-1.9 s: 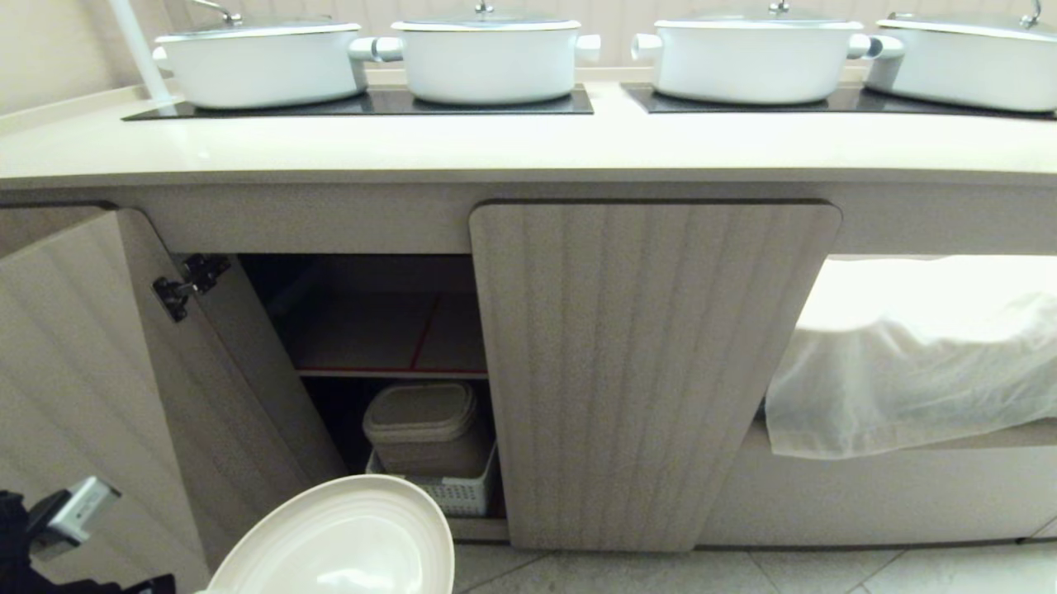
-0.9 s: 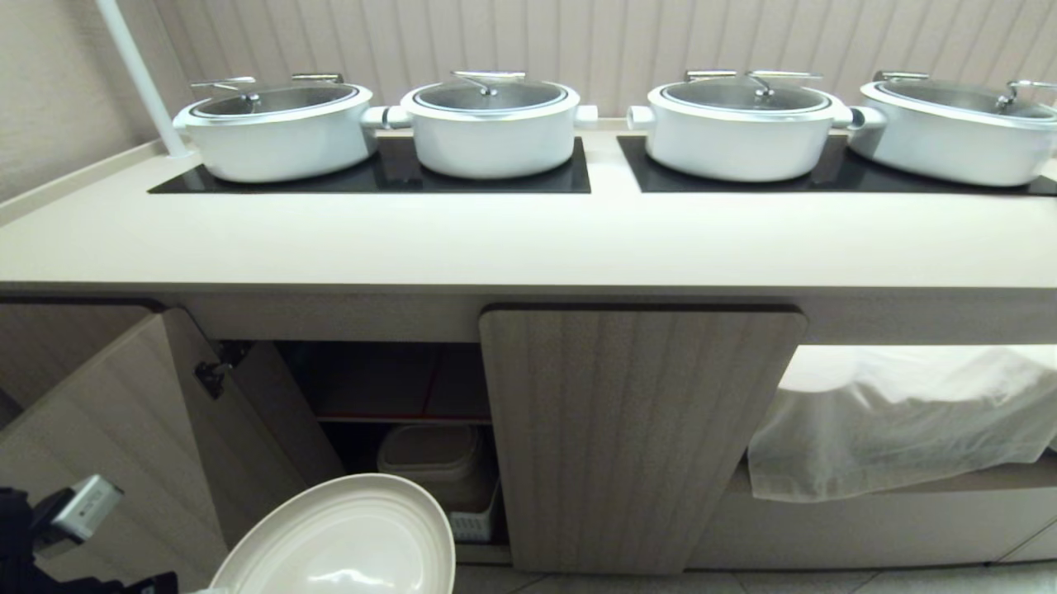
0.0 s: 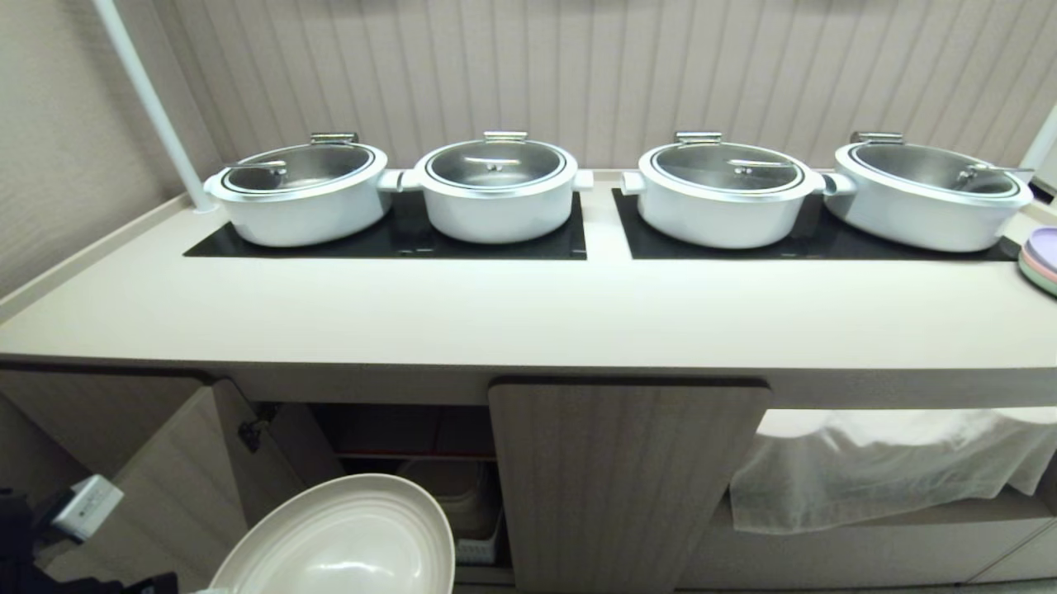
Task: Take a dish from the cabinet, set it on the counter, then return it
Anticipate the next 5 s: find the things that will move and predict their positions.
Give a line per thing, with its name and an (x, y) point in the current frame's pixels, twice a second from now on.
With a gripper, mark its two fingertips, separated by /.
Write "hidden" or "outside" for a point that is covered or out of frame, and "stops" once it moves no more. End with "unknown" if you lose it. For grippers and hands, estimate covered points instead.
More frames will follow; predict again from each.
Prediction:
robot's left gripper: (209, 592)/(214, 590) (209, 591)/(214, 589) (209, 591)/(215, 588) (209, 591)/(215, 588) (210, 588)/(215, 585) (210, 583)/(216, 580) (209, 580)/(215, 577) (209, 587)/(214, 584) outside outside outside

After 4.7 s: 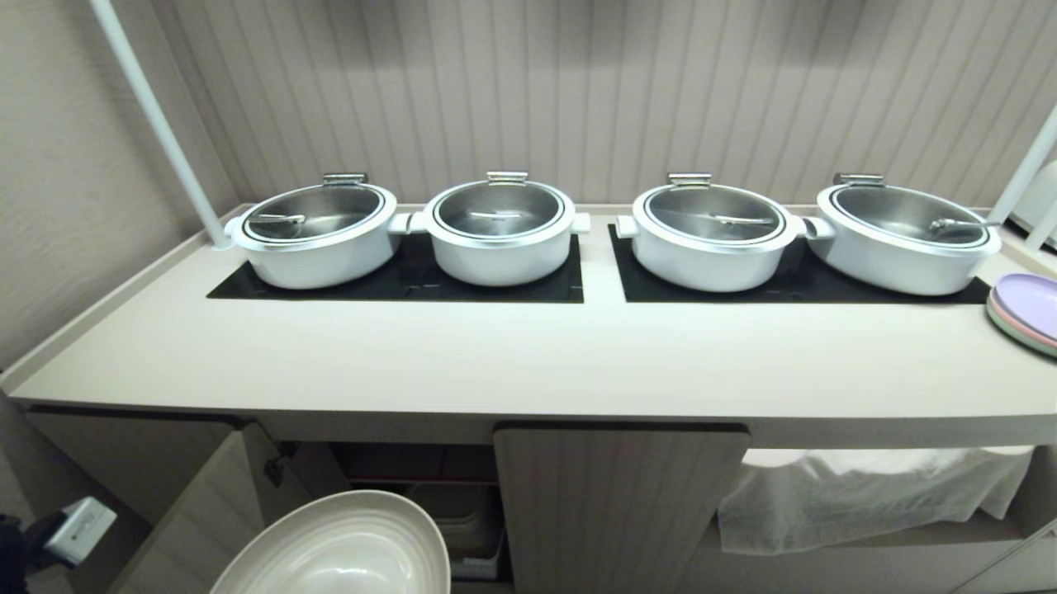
cream plate: (324, 586) (324, 587) (327, 588) (330, 586) (347, 511) (418, 417) (502, 371) (555, 377) (581, 402) (587, 406) (590, 403)
robot's left gripper: outside outside outside outside (241, 520)/(246, 518) (328, 408)/(332, 406) (420, 361)/(424, 360) (479, 361)/(483, 360) (507, 379)/(510, 379) (515, 389)/(518, 388) (518, 380)/(521, 380)

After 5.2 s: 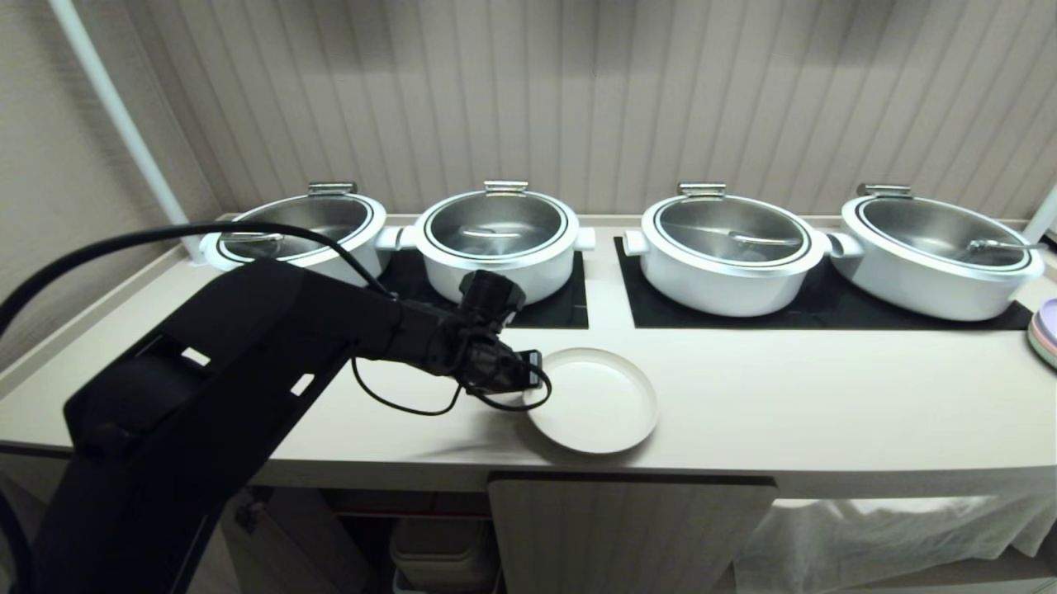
robot's left gripper: (519, 382)/(522, 381) (520, 385)/(523, 385) (504, 386)/(539, 383) (485, 376)/(536, 369) (455, 366)/(514, 360) (452, 393)/(455, 393) (375, 411)/(378, 411) (184, 518)/(187, 518) outside outside outside

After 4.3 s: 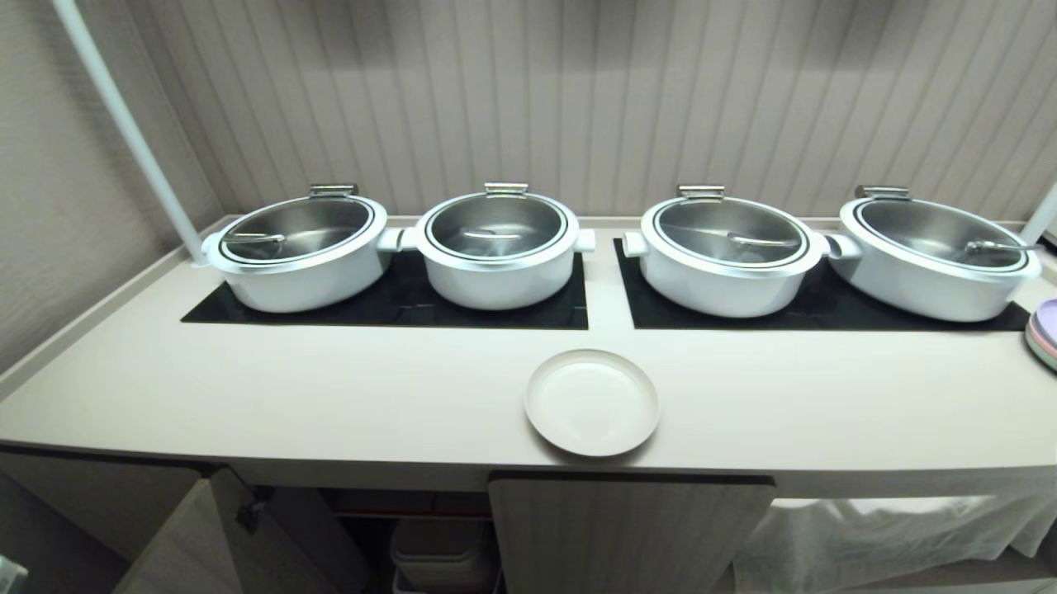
cream plate: (591, 403) (591, 403) (591, 403) (591, 403) (591, 403) (591, 403) (588, 402) (567, 401) (507, 401) (472, 401) (475, 401)

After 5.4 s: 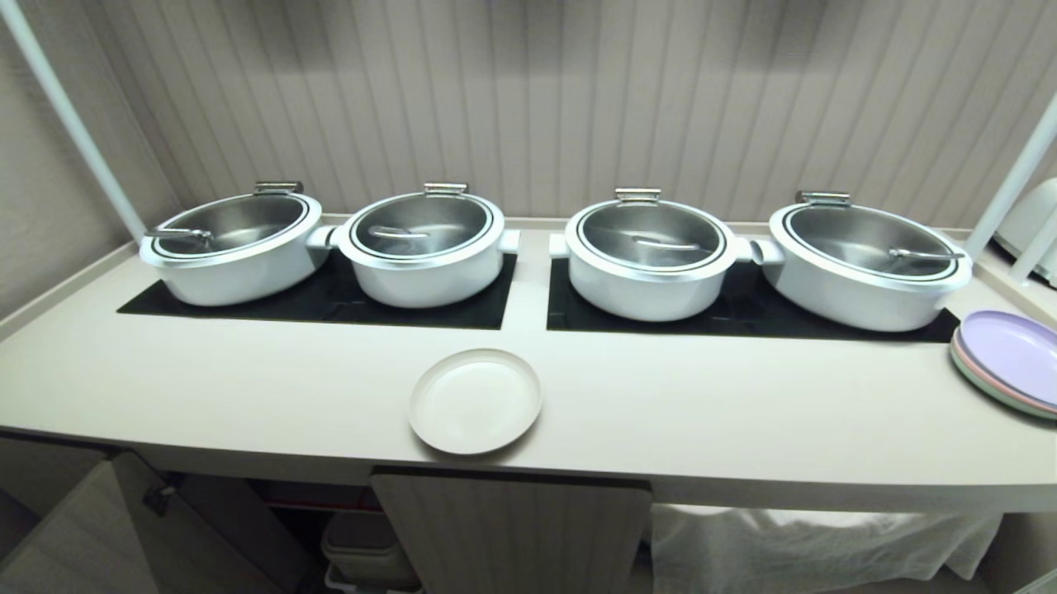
robot's left gripper: outside outside outside outside outside (41, 519)/(45, 519) (140, 437)/(143, 437) (212, 394)/(215, 394) (287, 389)/(290, 389) (342, 405)/(344, 405) (373, 387)/(375, 387)

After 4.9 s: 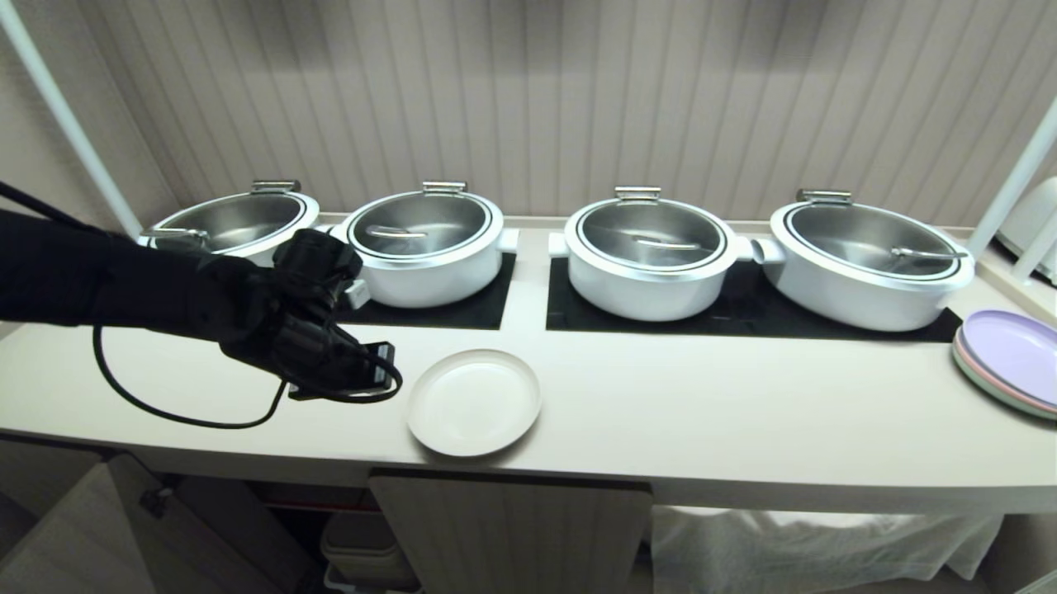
robot's left gripper: (371, 388)/(373, 388) (379, 387)/(383, 386) (358, 390)/(403, 386) (376, 385)/(435, 382) (378, 390)/(440, 389) (381, 395)/(444, 395) (387, 394)/(449, 393) (388, 394)/(448, 394) (408, 391)/(424, 391) (412, 387)/(418, 387) (412, 385)/(416, 384)

